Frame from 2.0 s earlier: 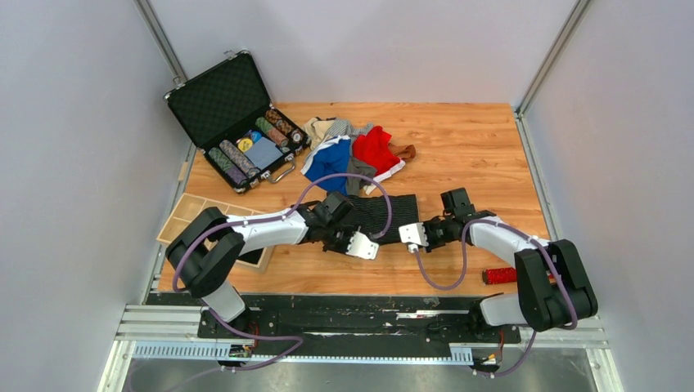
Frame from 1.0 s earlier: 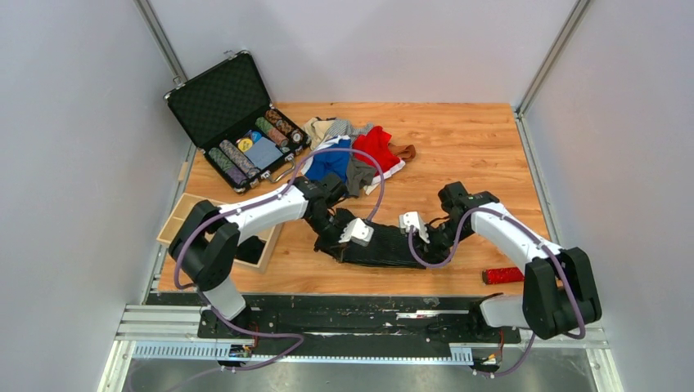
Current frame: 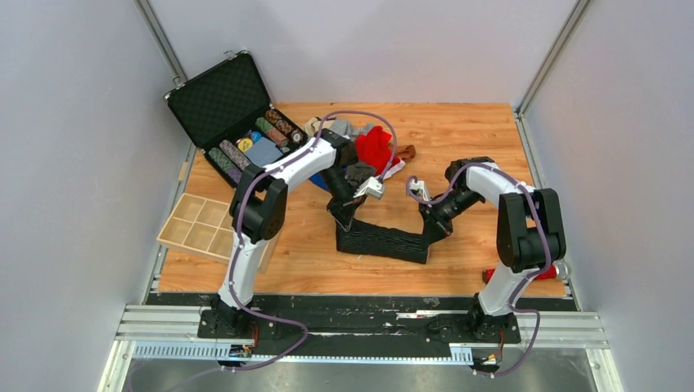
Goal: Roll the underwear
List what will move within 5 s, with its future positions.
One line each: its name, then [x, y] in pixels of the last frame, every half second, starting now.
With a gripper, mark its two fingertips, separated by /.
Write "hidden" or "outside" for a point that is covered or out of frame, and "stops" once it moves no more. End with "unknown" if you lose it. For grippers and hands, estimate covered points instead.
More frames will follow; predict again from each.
black pinstriped underwear: [383, 240] [381, 236] [379, 230] [379, 225] [382, 223] [385, 221] [384, 221] [383, 226] [383, 233] stops
robot's left gripper: [348, 231]/[348, 231] [349, 217]/[349, 217] [350, 210]/[350, 210] [348, 194]/[350, 201] [341, 181]/[354, 187] [340, 221]/[354, 223] [345, 225]/[358, 228] [345, 209]/[358, 214] [363, 204]/[375, 213] [350, 192]/[364, 203] [356, 242]/[350, 263]
robot's right gripper: [422, 245]/[422, 244] [420, 238]/[420, 238] [418, 232]/[418, 231] [416, 232]/[417, 232] [413, 231]/[417, 232] [419, 217]/[429, 213] [420, 215]/[428, 206] [415, 245]/[418, 240] [391, 264]/[394, 257] [407, 264]/[411, 250] [409, 280]/[404, 251]

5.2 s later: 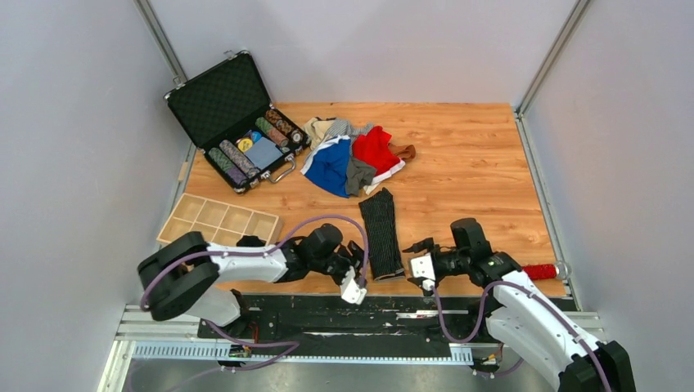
black pinstriped underwear: [383, 235] [383, 235] [382, 233] [379, 229] [377, 225] [374, 224] [371, 226] [366, 237] [366, 245] stops
robot's left gripper: [371, 257]/[361, 274] [384, 271]/[375, 282] [387, 282]/[386, 282] [384, 267]/[384, 267] [385, 262]/[385, 262] [380, 259]/[380, 259] [374, 256]/[372, 264] [343, 237]/[341, 264] [327, 258]/[322, 280] [335, 257]/[329, 278] [359, 273]/[349, 287]
robot's right gripper: [407, 279]/[402, 253] [406, 276]/[402, 249] [406, 275]/[403, 249] [402, 287]/[396, 256] [388, 282]/[383, 254] [384, 267]/[383, 255] [379, 259]/[378, 254] [379, 276]/[379, 274] [374, 273]/[373, 271] [369, 276]/[369, 275] [368, 271]/[369, 271]

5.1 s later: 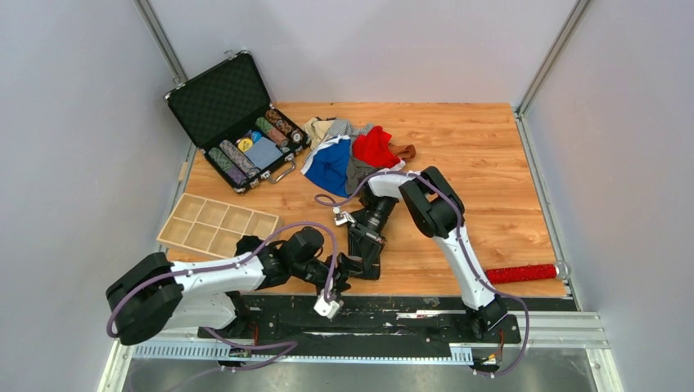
black pinstriped underwear: [364, 247] [363, 243] [364, 242] [368, 236] [373, 232] stops
robot's left gripper: [361, 273]/[351, 286] [362, 266]/[353, 277] [360, 258]/[352, 268] [361, 258]/[361, 258] [367, 260]/[367, 260] [373, 261]/[373, 261] [373, 264]/[373, 264] [373, 262]/[373, 262] [368, 261]/[368, 261] [350, 209]/[355, 214] [357, 232]/[354, 250]
robot's right gripper: [368, 269]/[368, 269] [365, 261]/[366, 261] [365, 260]/[366, 260] [366, 256]/[370, 258] [382, 200]/[389, 194] [416, 234]/[425, 204] [389, 283]/[383, 257] [382, 277]/[379, 258] [377, 266]/[376, 261] [373, 256]/[374, 254] [376, 253]/[377, 254]

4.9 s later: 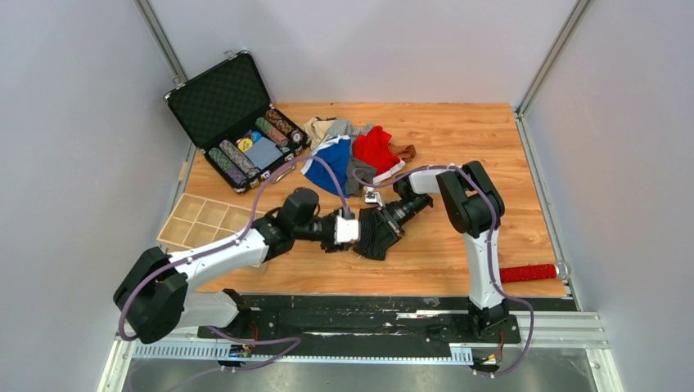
black pinstriped underwear: [376, 233] [376, 233] [378, 231] [384, 224] [384, 227] [378, 243] [376, 248] [374, 247] [367, 244] stops
robot's left gripper: [356, 225]/[356, 243] [367, 245]/[359, 260] [372, 242]/[367, 250] [371, 243]/[371, 243] [378, 243]/[378, 243] [376, 264]/[376, 264] [375, 267]/[375, 267] [374, 265]/[374, 265] [345, 213]/[350, 218] [316, 178]/[326, 191] [353, 248]/[348, 263]
robot's right gripper: [375, 253]/[377, 253] [376, 251]/[377, 252] [377, 250]/[378, 251] [377, 240]/[383, 245] [432, 197]/[454, 165] [408, 278]/[407, 251] [388, 280]/[385, 257] [379, 271]/[379, 262] [370, 264]/[370, 260] [367, 259]/[367, 257] [366, 259]/[368, 260]

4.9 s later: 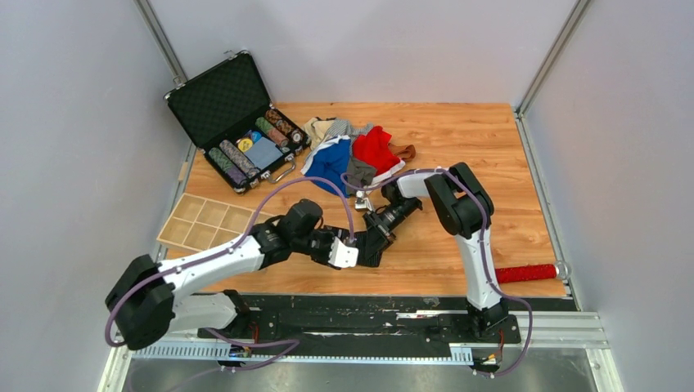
black pinstriped underwear: [368, 248] [367, 248] [368, 246] [372, 239] [367, 240] [369, 238] [385, 223] [389, 252] [382, 272] stops
robot's left gripper: [348, 241]/[345, 256] [359, 260]/[353, 272] [363, 256]/[356, 269] [368, 245]/[361, 257] [357, 240]/[349, 257] [363, 241]/[358, 252] [368, 243]/[366, 246] [382, 263]/[379, 266] [376, 277]/[375, 278] stops
robot's right gripper: [366, 259]/[368, 259] [366, 258]/[368, 259] [367, 256]/[369, 257] [372, 250]/[374, 251] [366, 251]/[367, 252] [366, 251]/[368, 252] [379, 225]/[388, 233] [438, 208]/[460, 177] [408, 288]/[405, 263] [389, 288]/[387, 264] [384, 281]/[384, 275]

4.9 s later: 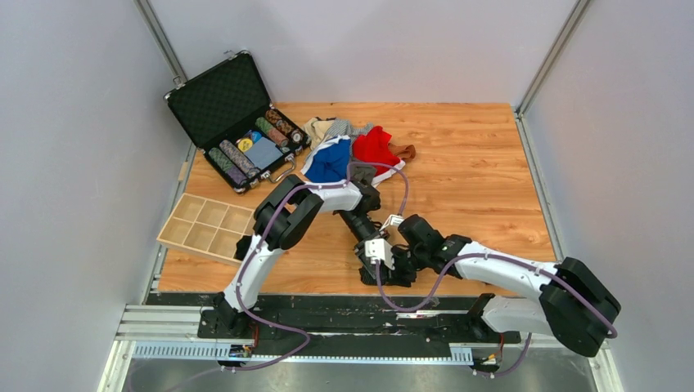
black pinstriped underwear: [382, 273] [380, 265] [381, 261] [385, 261] [389, 257] [394, 252] [396, 253] [395, 261] [391, 265] [387, 263] [383, 262]
robot's left gripper: [377, 276]/[377, 276] [348, 201]/[357, 209] [357, 228]/[358, 248] [377, 252]/[371, 272] [385, 249]/[381, 261] [390, 249]/[385, 256] [395, 248]/[390, 255] [393, 259]/[390, 266] [391, 261]/[388, 268] [379, 253]/[372, 271] [355, 228]/[358, 256]
robot's right gripper: [385, 284]/[384, 273] [381, 269]/[382, 264] [383, 261]/[384, 259] [386, 261]/[387, 260] [389, 259]/[391, 260] [396, 222]/[406, 227] [434, 221]/[451, 192] [409, 275]/[410, 246] [399, 273]/[399, 251] [395, 268]/[395, 262] [393, 268]/[393, 263]

